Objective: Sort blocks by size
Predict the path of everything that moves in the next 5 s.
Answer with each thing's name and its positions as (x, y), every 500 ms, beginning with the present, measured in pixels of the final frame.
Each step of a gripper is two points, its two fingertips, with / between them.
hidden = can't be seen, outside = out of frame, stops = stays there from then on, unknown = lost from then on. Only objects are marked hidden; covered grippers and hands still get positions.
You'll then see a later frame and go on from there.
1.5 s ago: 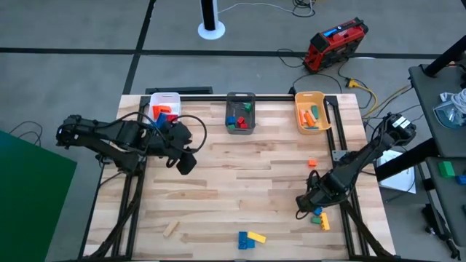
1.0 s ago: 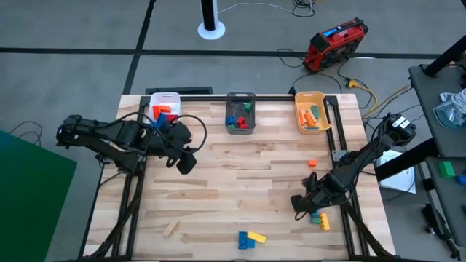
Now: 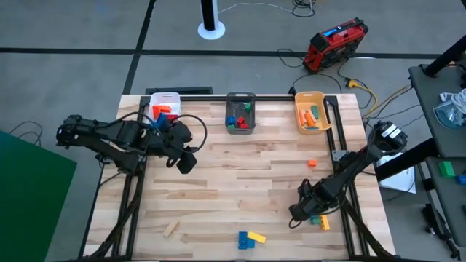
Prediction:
right gripper: (312, 212)/(309, 205) (298, 183)/(296, 176) (285, 154)/(284, 147) (270, 128)/(271, 122) (254, 118)/(258, 112) (249, 113)/(256, 106) (266, 129)/(271, 117) (282, 165)/(281, 151) (287, 208)/(280, 194) (281, 235)/(274, 220) (268, 245)/(266, 229)

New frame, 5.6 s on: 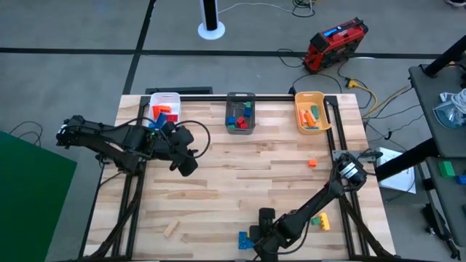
long yellow block: (256, 237) hidden hidden hidden hidden hidden (307, 116) hidden (306, 115) stops
right gripper: (256, 244)/(259, 230) (255, 240)/(258, 234) (265, 223)/(267, 217) (280, 180)/(283, 175) (294, 136)/(300, 133) (302, 111)/(310, 108) (301, 113)/(313, 109) (299, 125)/(308, 116) (304, 146)/(307, 134) (309, 160)/(310, 148) (311, 164)/(311, 154)

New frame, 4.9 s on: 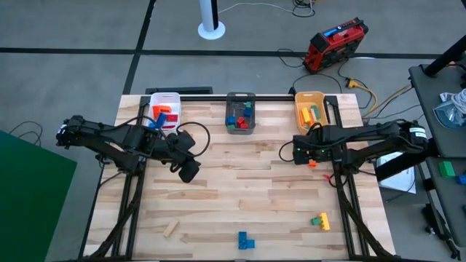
small orange cube: (312, 163) (311, 164) (305, 159) (300, 156) hidden (237, 106) stops
left gripper: (182, 162)/(192, 146) (182, 162)/(192, 146) (182, 162)/(192, 146) (182, 162)/(192, 145) (183, 160)/(192, 144) (183, 160)/(192, 143) (183, 159)/(192, 143) (182, 161)/(193, 144) (183, 164)/(194, 148) (184, 166)/(197, 151) (185, 168)/(199, 155)
right gripper: (312, 164)/(312, 153) (311, 166)/(311, 159) (305, 162)/(305, 155) (295, 151)/(295, 145) (269, 116)/(271, 110) (245, 110)/(247, 103) (238, 107)/(240, 98) (246, 122)/(247, 110) (251, 154)/(248, 144) (251, 191)/(243, 184) (251, 227)/(238, 225)

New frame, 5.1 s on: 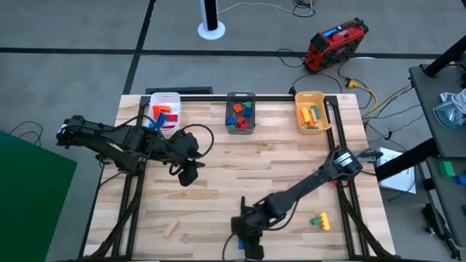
blue rectangular block: (242, 240) (242, 240) (242, 240) (236, 225) (233, 218) (233, 218) (233, 218) hidden hidden hidden hidden
left gripper: (185, 169)/(199, 156) (185, 169)/(199, 156) (185, 169)/(199, 156) (185, 169)/(199, 156) (183, 174)/(197, 161) (184, 193)/(197, 179) (202, 217)/(213, 203) (218, 224)/(228, 209) (227, 225)/(237, 211) (229, 222)/(238, 214) (229, 221)/(237, 216)
right gripper: (251, 234)/(237, 233) (249, 238)/(238, 237) (247, 239)/(238, 238) (240, 225)/(232, 224) (241, 214)/(230, 213) (252, 205)/(240, 200) (277, 185)/(268, 174) (292, 178)/(283, 166) (299, 178)/(291, 165) stops

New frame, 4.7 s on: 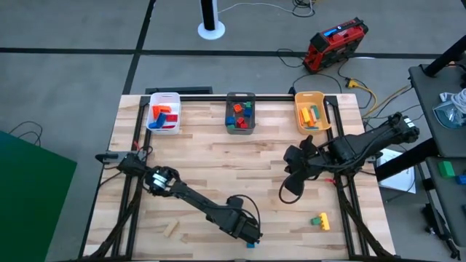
left gripper: (229, 221)/(237, 216) (229, 221)/(237, 216) (207, 182)/(214, 177) (184, 143)/(190, 138) (170, 120)/(177, 115) (168, 120)/(178, 115) (166, 121)/(179, 116) (172, 140)/(183, 131) (170, 178)/(182, 168) (169, 204)/(183, 194) (170, 218)/(185, 209)
right gripper: (299, 180)/(291, 167) (299, 180)/(291, 168) (294, 173)/(287, 160) (289, 165)/(283, 151) (283, 158)/(278, 144) (276, 151)/(271, 137) (269, 145)/(265, 131) (269, 145)/(265, 131) (270, 156)/(266, 142) (271, 161)/(266, 147) (272, 161)/(266, 148)

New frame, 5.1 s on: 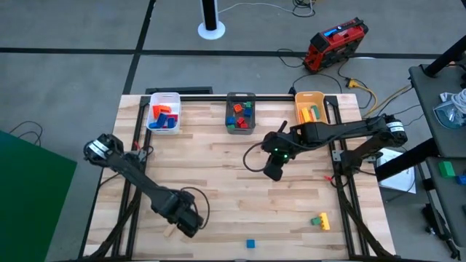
left gripper: (170, 221)/(185, 212) (168, 228)/(183, 220) (165, 229)/(179, 224) (168, 227)/(175, 231) (174, 221)/(181, 224) (196, 199)/(202, 199) (220, 174)/(225, 169) (227, 165)/(230, 160) (227, 165)/(232, 157) (224, 167)/(230, 153) (217, 170)/(224, 154)
right gripper: (272, 162)/(267, 148) (272, 162)/(267, 148) (273, 162)/(267, 148) (273, 162)/(267, 148) (265, 162)/(261, 148) (249, 161)/(245, 148) (237, 162)/(234, 149) (232, 161)/(230, 151) (231, 160)/(229, 153) (234, 156)/(232, 150) (268, 113)/(268, 107)

